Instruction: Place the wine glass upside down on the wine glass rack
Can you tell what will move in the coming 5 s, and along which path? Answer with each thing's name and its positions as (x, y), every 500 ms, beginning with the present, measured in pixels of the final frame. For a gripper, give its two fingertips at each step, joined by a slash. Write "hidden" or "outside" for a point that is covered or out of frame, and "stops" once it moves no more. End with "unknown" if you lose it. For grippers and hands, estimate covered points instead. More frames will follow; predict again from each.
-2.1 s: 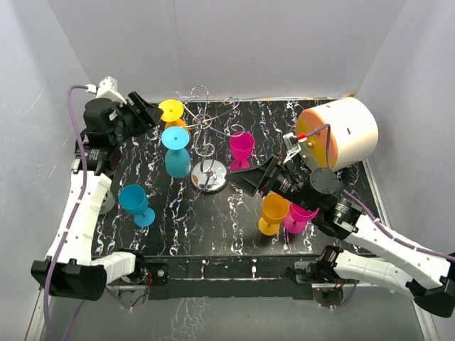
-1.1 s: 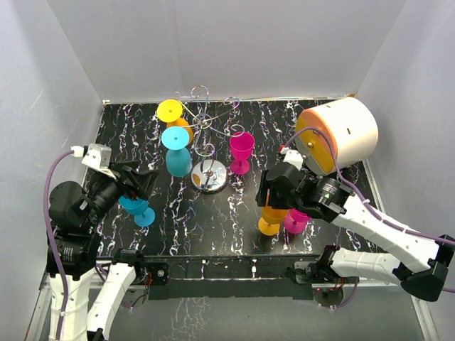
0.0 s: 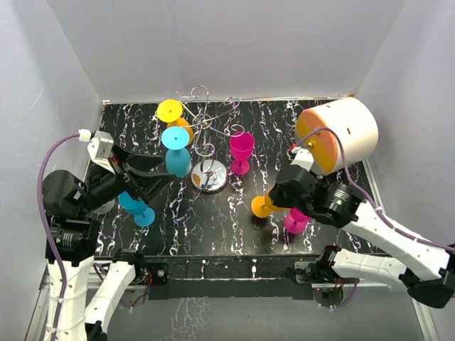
yellow plastic wine glass: (274, 201) (290, 171) (298, 152) (305, 138) (290, 131) (273, 125) (257, 126) (241, 129) (222, 146) (216, 170) (216, 177)
robot's left gripper: (164, 158)/(175, 173) (179, 144)/(179, 156) (203, 121)/(200, 124) (251, 123)/(249, 124) (260, 118)/(259, 119) (247, 103)/(242, 107) (242, 101)/(241, 102) (228, 103)/(228, 104) (209, 127)/(210, 128) (223, 167)/(223, 169) (223, 169)/(224, 171)
robot's right gripper: (270, 193)/(272, 193) (293, 168)/(295, 169) (307, 154)/(308, 155) (321, 142)/(322, 142) (295, 132)/(295, 132) (289, 139)/(289, 138) (273, 145)/(273, 144) (272, 152)/(275, 144) (267, 148)/(276, 143) (237, 153)/(246, 148) (232, 153)/(238, 152)

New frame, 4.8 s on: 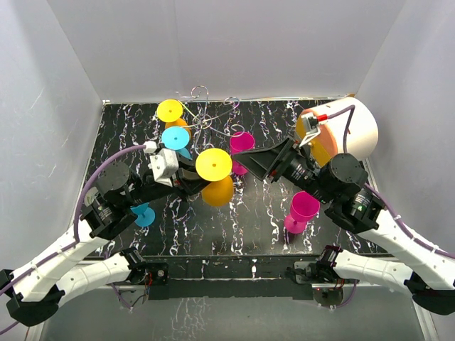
yellow plastic wine glass: (215, 177) (218, 176) (222, 171) (236, 173) (237, 176) (235, 176) (231, 169) (224, 158) (212, 150) (207, 150) (202, 151)
robot's left gripper: (222, 170)/(223, 172) (226, 170)/(227, 173) (223, 164)/(230, 181) (226, 174)/(233, 185) (224, 167)/(228, 167) (230, 166)/(231, 165) (233, 152)/(234, 152) (224, 139)/(224, 139) (210, 130)/(211, 130) (202, 130)/(203, 129) (196, 133)/(197, 132)
robot's right gripper: (235, 154)/(242, 152) (226, 155)/(230, 155) (227, 159)/(227, 159) (243, 161)/(243, 162) (245, 163)/(246, 164) (240, 168)/(241, 168) (244, 162)/(252, 166) (271, 155)/(277, 159) (269, 157)/(276, 161) (266, 158)/(274, 163) (264, 158)/(273, 163)

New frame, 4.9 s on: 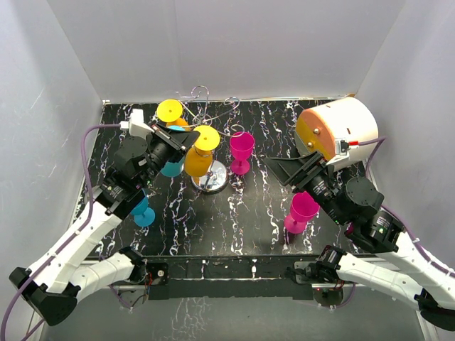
yellow plastic wine glass: (202, 151) (202, 155) (205, 156) (208, 152) (207, 155) (209, 160) stops
pink plastic wine glass: (301, 212) (301, 212) (301, 212) (301, 212) (301, 212) (301, 212) (301, 212) (301, 212) (300, 213) (299, 215) (294, 196)
robot's left gripper: (197, 132)/(197, 131) (191, 139)/(192, 138) (204, 143)/(204, 142) (208, 136)/(209, 136) (205, 132)/(207, 131) (198, 132)/(203, 129) (191, 131)/(202, 127) (155, 147)/(172, 150) (142, 163)/(161, 166) (142, 159)/(164, 164) (138, 144)/(166, 152)
robot's right gripper: (264, 158)/(273, 163) (264, 158)/(272, 163) (262, 161)/(271, 165) (262, 161)/(271, 166) (261, 161)/(270, 166) (260, 161)/(269, 166) (260, 162)/(270, 167) (278, 173)/(298, 182) (290, 197)/(305, 203) (291, 206)/(295, 207) (292, 197)/(294, 198)

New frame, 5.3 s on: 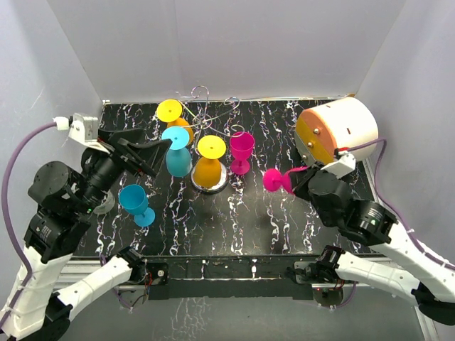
pink plastic wine glass: (290, 180) (321, 137) (304, 112) (293, 108) (284, 104) (278, 105) (271, 105) (266, 106) (264, 109) (265, 116) (267, 128)
robot's left gripper: (147, 129)/(172, 138) (206, 114)/(222, 116) (237, 103)/(242, 102) (249, 103)/(251, 104) (260, 94)/(260, 93) (260, 82)/(260, 81) (257, 73)/(257, 73) (255, 71)/(255, 71) (255, 74)/(256, 74) (271, 92)/(272, 93) (280, 119)/(281, 121)
robot's right gripper: (292, 172)/(293, 173) (332, 134)/(333, 134) (319, 111)/(320, 112) (305, 106)/(305, 106) (296, 105)/(296, 105) (297, 108)/(297, 108) (287, 115)/(286, 115) (275, 119)/(274, 120) (278, 129)/(278, 132) (303, 138)/(309, 140) (307, 130)/(312, 129)

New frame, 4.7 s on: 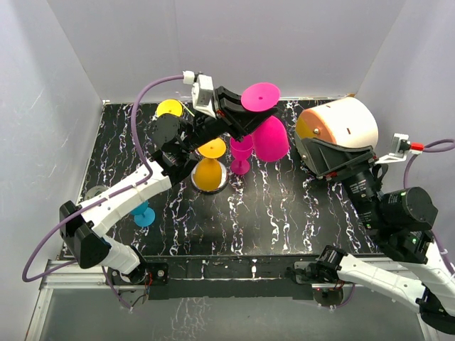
pink plastic wine glass: (267, 122) (267, 133) (267, 139) (271, 138) (279, 135) (274, 135) (269, 133) (262, 131) (250, 133) (237, 133) (224, 134)
robot's left gripper: (276, 105)/(277, 107) (282, 127)/(282, 130) (283, 134)/(283, 137) (277, 127)/(280, 147) (248, 122)/(259, 140) (254, 123)/(261, 123) (263, 125)/(264, 124) (260, 116)/(261, 115) (249, 113)/(250, 113) (230, 111)/(231, 110) (218, 114)/(219, 114)
robot's right gripper: (304, 137)/(311, 138) (296, 125)/(303, 127) (280, 129)/(284, 131) (278, 131)/(278, 131) (285, 129)/(286, 130) (279, 130)/(280, 131) (277, 134)/(277, 134) (304, 136)/(309, 142) (321, 143)/(325, 149) (320, 143)/(326, 149) (315, 146)/(321, 152)

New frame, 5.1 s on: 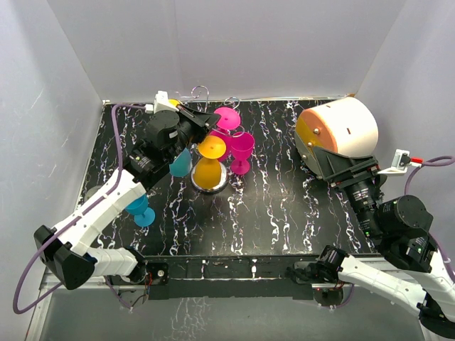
pink plastic wine glass: (222, 134) (223, 136) (226, 137) (231, 138) (230, 136) (230, 135) (233, 143) stops
robot's left gripper: (218, 116)/(219, 115) (221, 120)/(221, 119) (225, 118)/(225, 118) (233, 123)/(234, 122) (235, 116)/(236, 116) (229, 117)/(229, 116) (222, 118)/(225, 115) (216, 121)/(222, 116) (209, 111)/(220, 106) (150, 116)/(169, 116) (119, 137)/(144, 141)
robot's right gripper: (314, 146)/(320, 153) (312, 146)/(318, 153) (309, 146)/(315, 153) (305, 148)/(313, 155) (303, 149)/(311, 156) (303, 149)/(311, 156) (302, 150)/(310, 157) (298, 151)/(308, 158) (271, 154)/(290, 161) (262, 144)/(283, 152) (254, 142)/(268, 147)

